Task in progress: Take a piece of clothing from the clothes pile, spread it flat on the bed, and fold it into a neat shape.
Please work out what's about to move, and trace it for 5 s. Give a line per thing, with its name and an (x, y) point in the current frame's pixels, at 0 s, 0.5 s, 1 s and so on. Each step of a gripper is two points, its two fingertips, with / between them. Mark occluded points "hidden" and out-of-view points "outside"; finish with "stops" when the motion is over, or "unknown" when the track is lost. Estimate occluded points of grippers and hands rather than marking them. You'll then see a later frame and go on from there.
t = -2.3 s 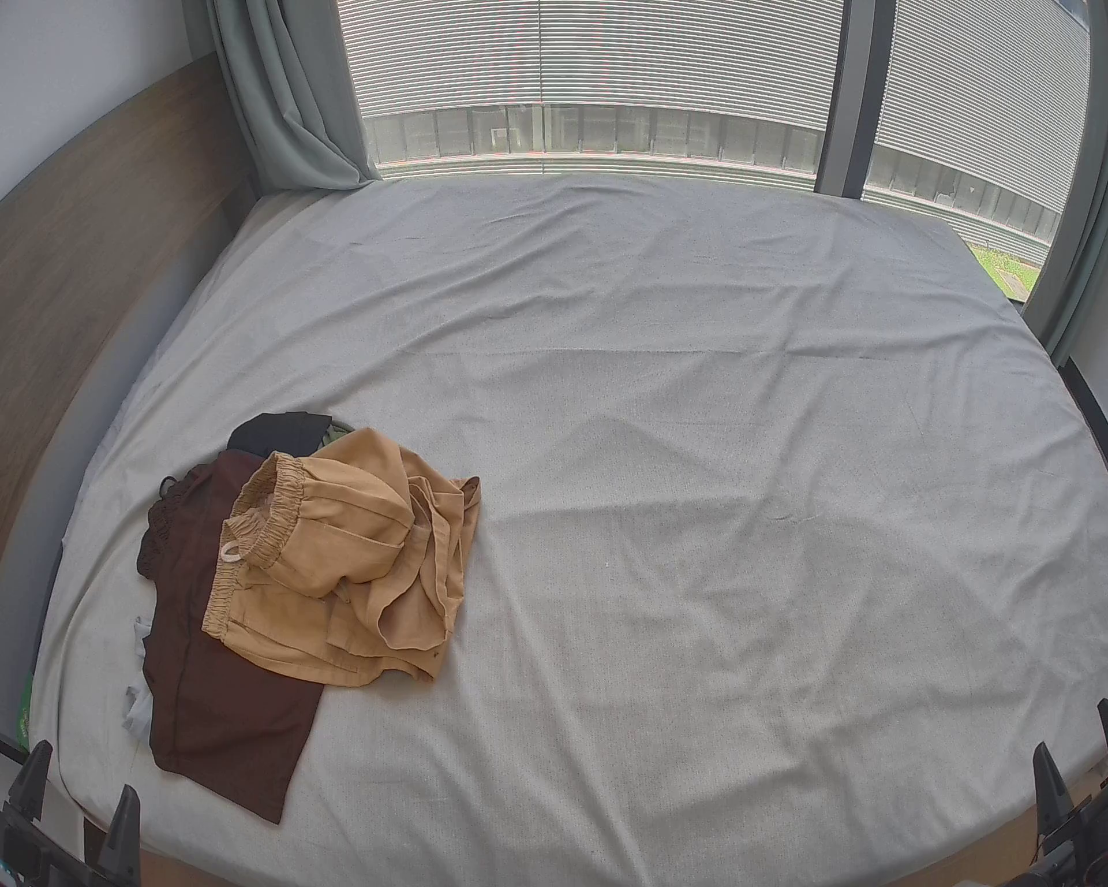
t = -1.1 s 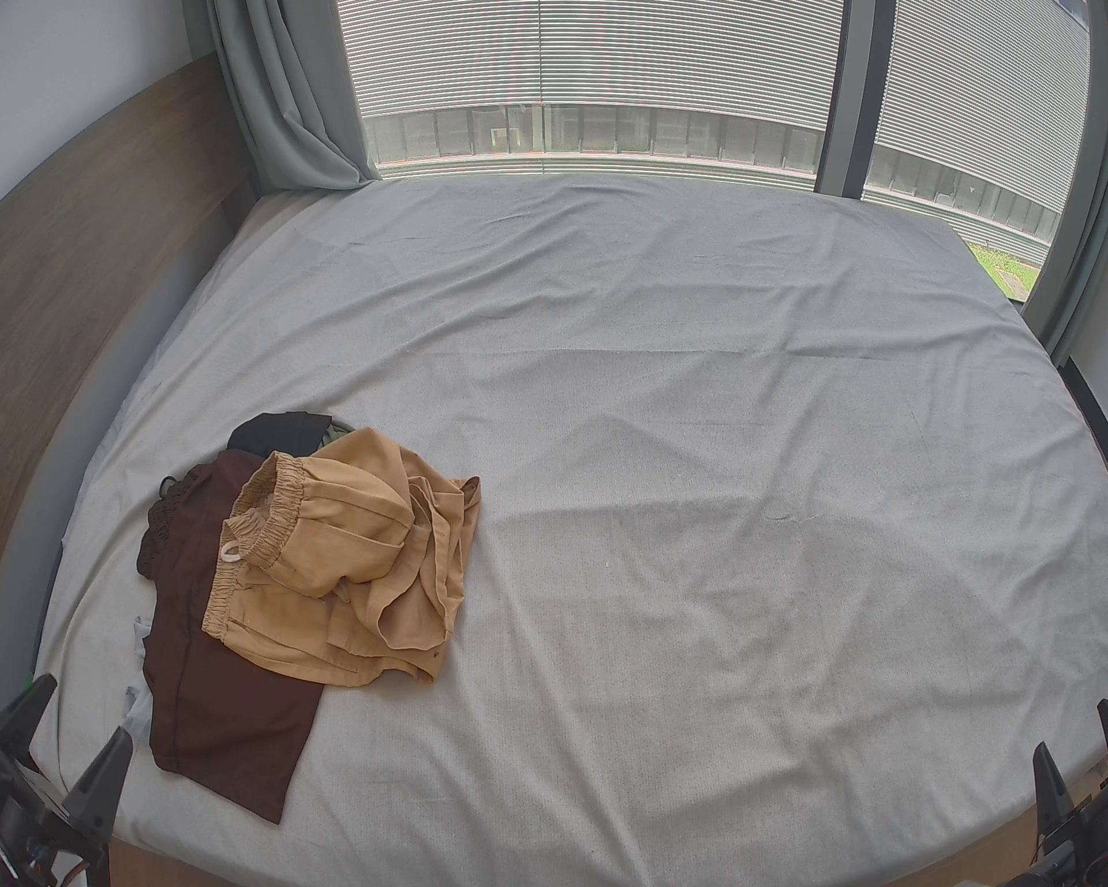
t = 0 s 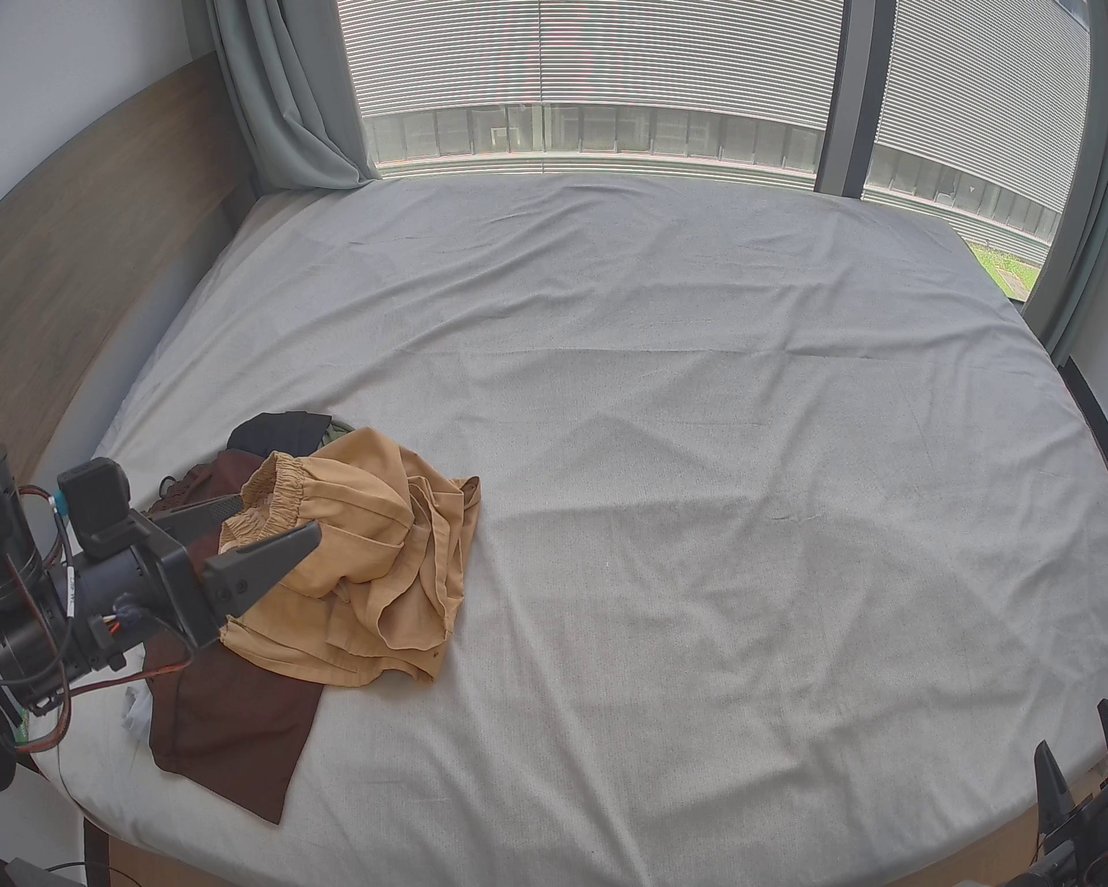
robot's left gripper: (241, 504)/(313, 532) (248, 494)/(316, 513) (250, 509)/(311, 520) (248, 493)/(305, 497) (256, 496)/(308, 496) (276, 500)/(327, 502) (300, 513)/(352, 519) (318, 511)/(326, 512) (329, 505)/(332, 505) (343, 477)/(345, 475) (351, 467)/(353, 466)

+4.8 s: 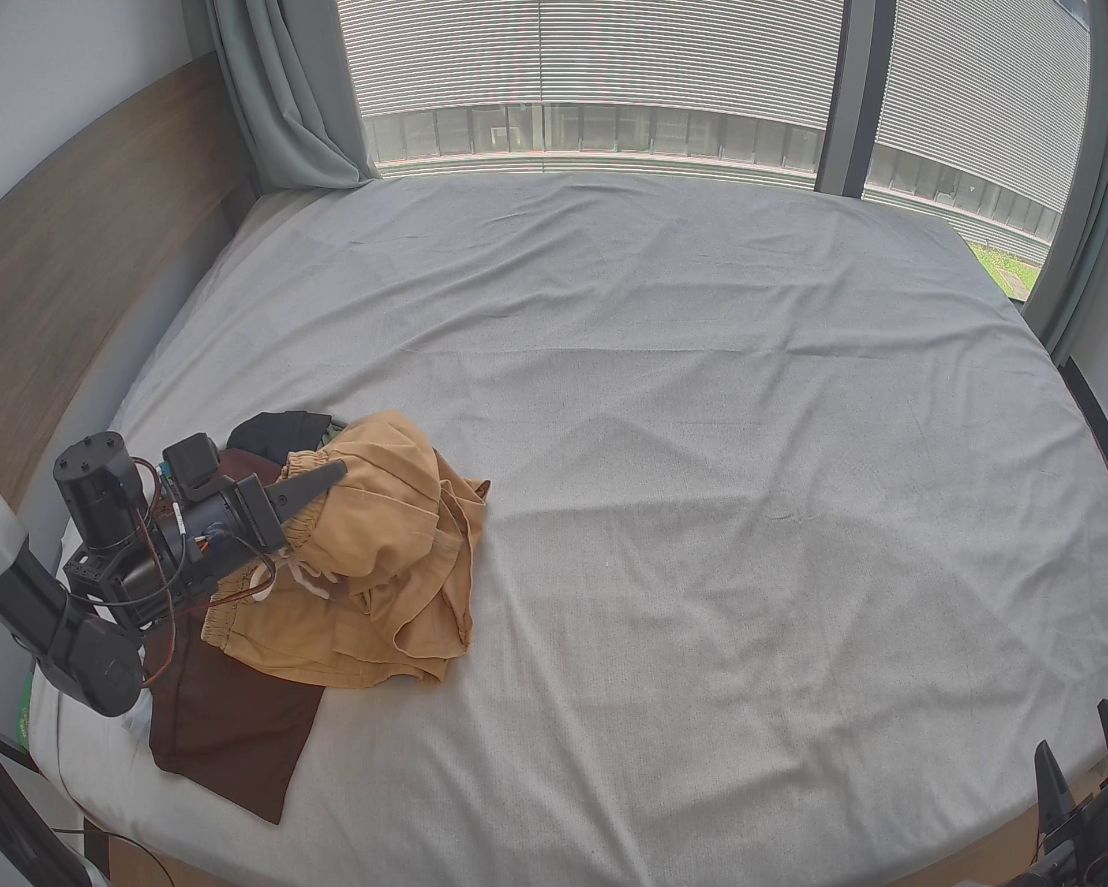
tan drawstring shorts: (357, 554) (372, 543) (399, 537) (472, 552) (545, 568) (634, 594) (746, 585) (755, 579) (678, 635) (648, 637) (623, 631)
robot's left gripper: (341, 471)/(344, 470) (354, 405)/(356, 402) (383, 358)/(384, 353) (457, 339)/(458, 332) (569, 297)/(570, 289) (777, 435)/(781, 430) (909, 412)/(913, 406) (799, 327)/(801, 319) (611, 556)/(614, 554) (503, 565)/(507, 564) (427, 536)/(431, 535)

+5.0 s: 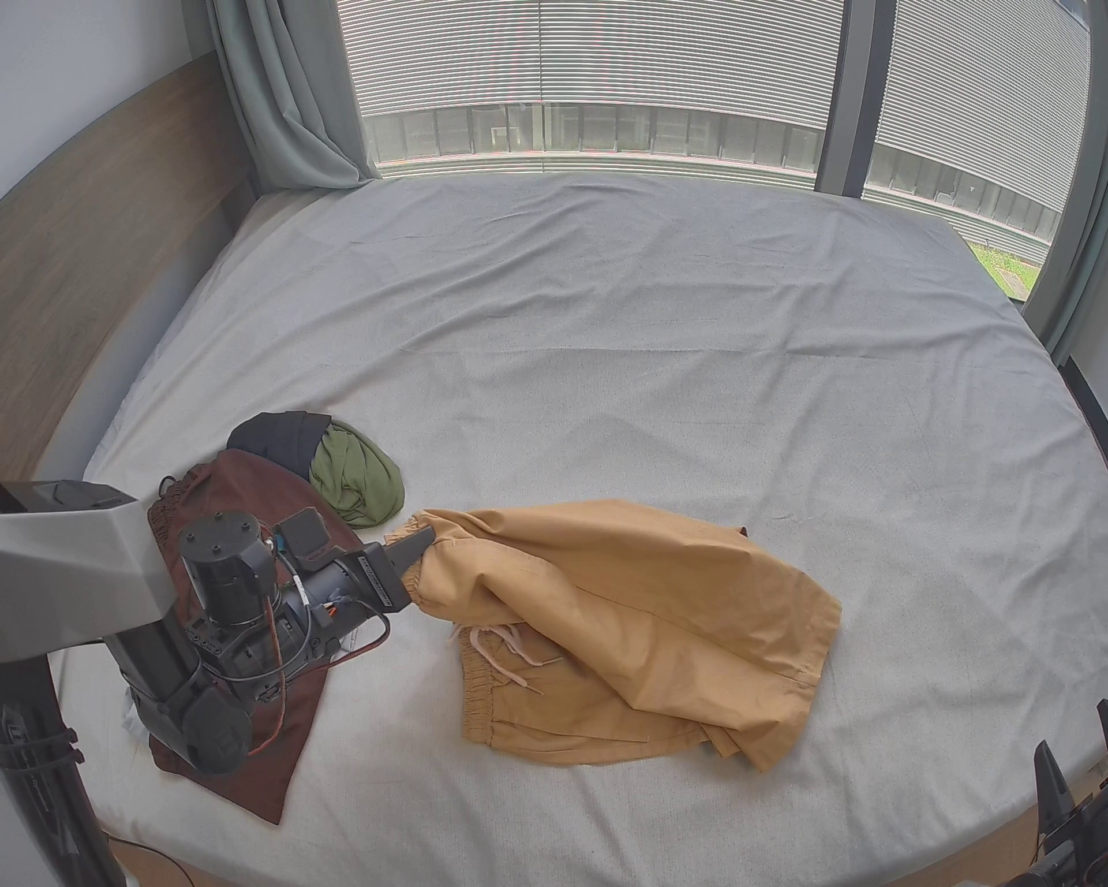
robot's right gripper: (1043, 742)/(1101, 702) (1043, 742)/(1101, 702) (1061, 725)/outside (1080, 671)/outside (1013, 657)/(1065, 614) (940, 669)/(990, 621) (884, 672)/(933, 632) (843, 671)/(894, 646) (811, 666)/(864, 650) (786, 681)/(836, 674) (766, 684)/(816, 680)

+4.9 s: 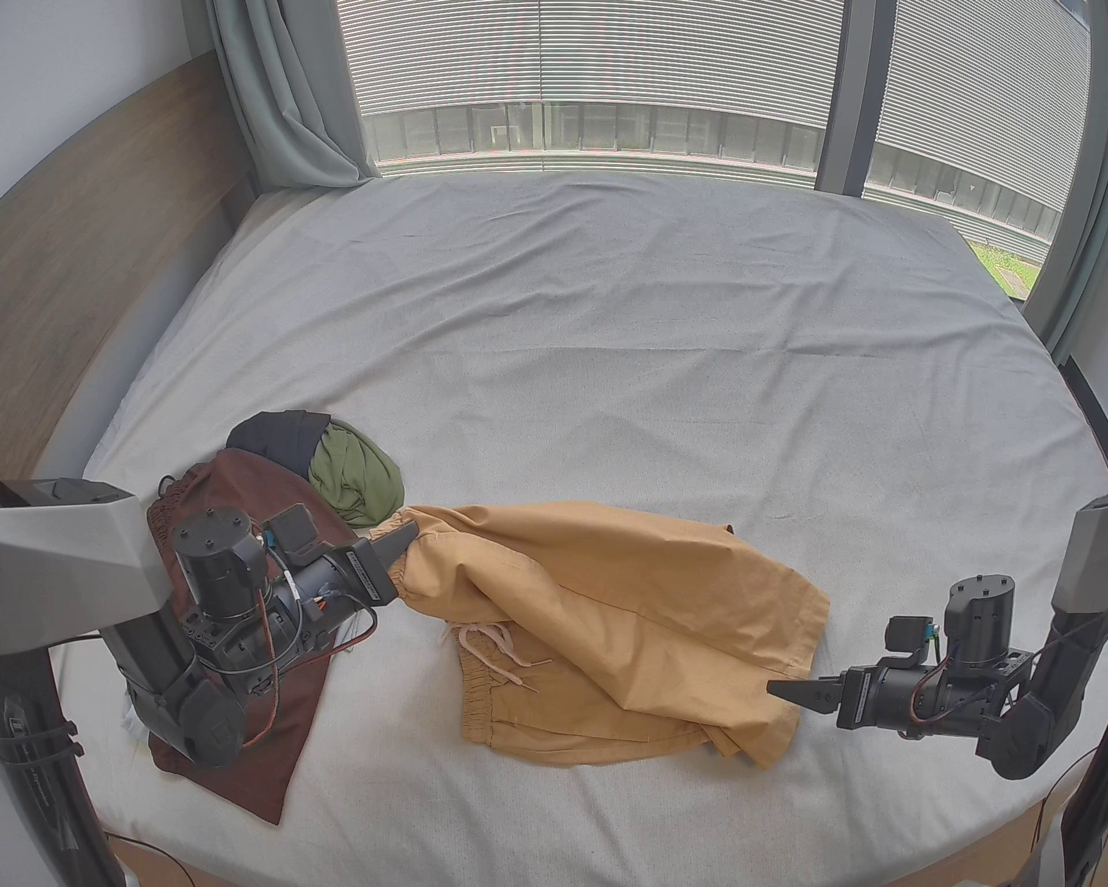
tan drawstring shorts: (615, 631) (615, 631) (615, 631) (614, 629) (613, 627) (613, 624) (610, 624) (607, 623) (606, 623) (603, 619) (597, 604)
robot's left gripper: (411, 531)/(415, 530) (412, 529)/(415, 528) (412, 529)/(416, 528) (413, 530)/(417, 529) (413, 529)/(416, 528) (411, 524)/(414, 523) (411, 522)/(414, 521) (410, 520)/(414, 519) (408, 514)/(411, 512) (407, 513)/(411, 512) (399, 500)/(403, 499)
robot's right gripper: (770, 682)/(820, 678) (754, 690)/(803, 689) (742, 672)/(791, 672) (738, 661)/(786, 662) (758, 655)/(761, 655) (779, 607)/(780, 608) (753, 615)/(780, 623) (726, 621)/(765, 632) (721, 642)/(764, 654) (717, 639)/(759, 651) (743, 646)/(745, 646)

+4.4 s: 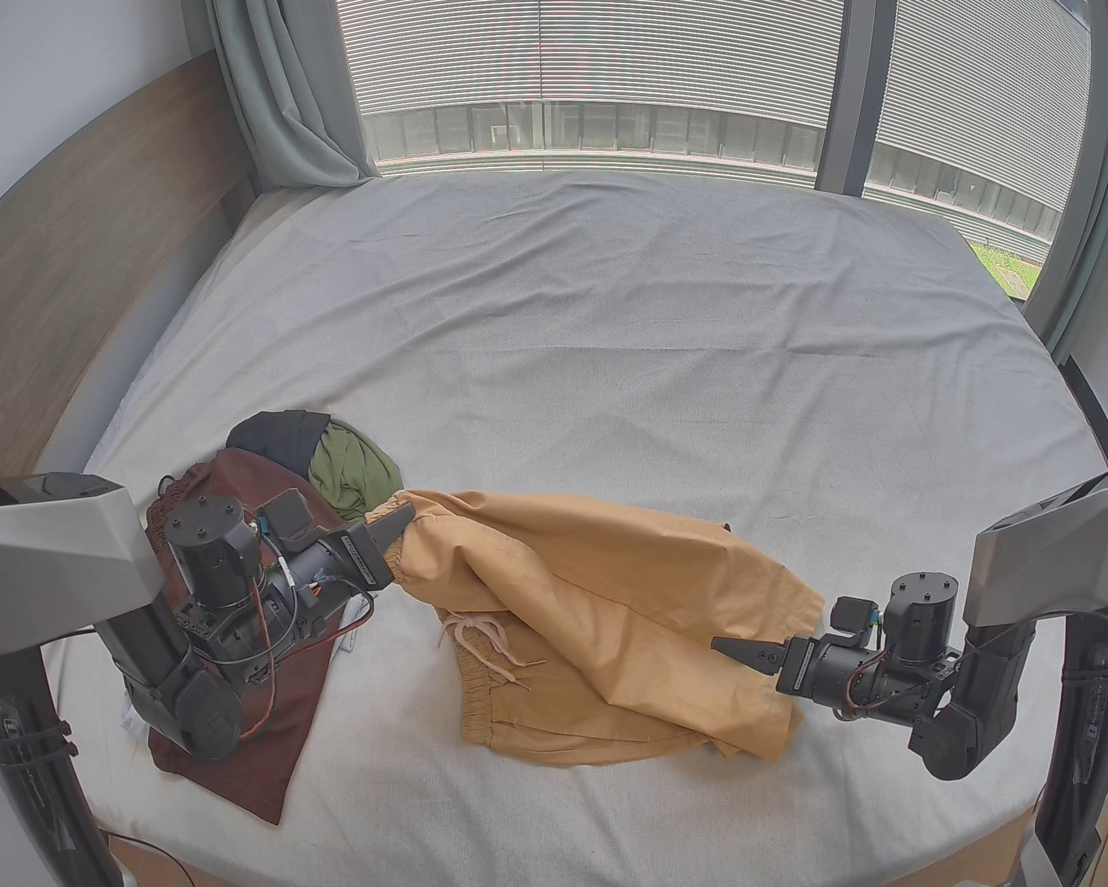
tan drawstring shorts: (604, 622) (598, 607) (591, 592) (585, 577) (584, 572) (586, 563) (590, 551) (590, 545) (586, 544) stops
robot's left gripper: (407, 513)/(411, 512) (403, 507)/(407, 506) (389, 463)/(392, 461) (387, 434)/(391, 433) (382, 453)/(386, 454) (356, 455)/(360, 457) (343, 437)/(346, 439) (342, 431)/(346, 432) (333, 419)/(337, 420) stops
robot's right gripper: (715, 639)/(760, 651) (741, 652)/(743, 652) (758, 595)/(759, 596) (775, 501)/(777, 501) (791, 466)/(792, 467) (802, 450)/(803, 451) (828, 424)/(830, 425) (847, 418)/(848, 418) (851, 422)/(852, 424) (847, 425)/(848, 426) (826, 420)/(827, 421)

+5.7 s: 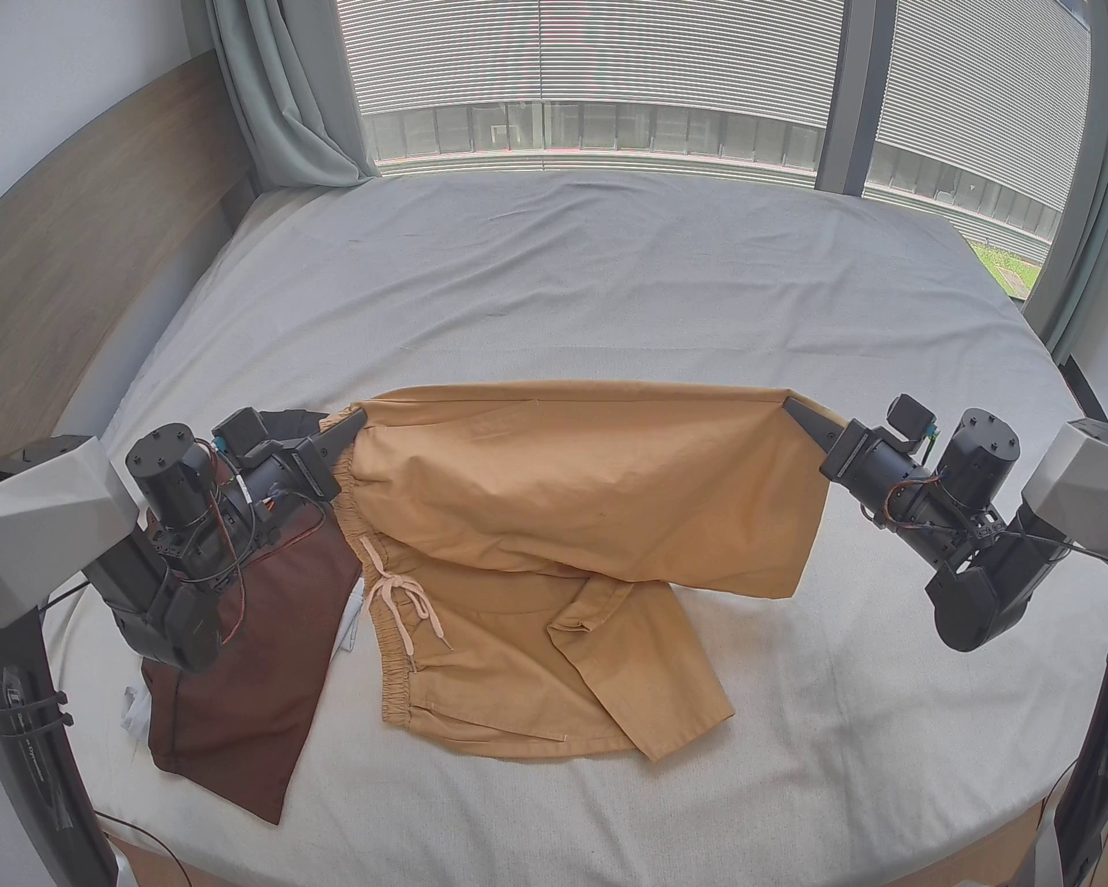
tan drawstring shorts: (573, 546) (570, 546) (568, 542) (566, 542) (564, 542) (560, 547) (549, 569) stops
robot's left gripper: (360, 419)/(363, 418) (366, 413)/(370, 412) (368, 415)/(371, 414) (371, 412)/(374, 411) (376, 413)/(379, 412) (366, 418)/(388, 407) (358, 437)/(399, 412) (336, 475)/(383, 458) (315, 486)/(369, 487) stops
robot's right gripper: (788, 400)/(790, 401) (782, 396)/(784, 397) (772, 380)/(774, 381) (757, 373)/(759, 374) (752, 367)/(753, 367) (743, 359)/(755, 364) (723, 396)/(759, 407) (647, 505)/(696, 497) (602, 567)/(657, 563) (565, 609)/(619, 612) (551, 606)/(604, 618)

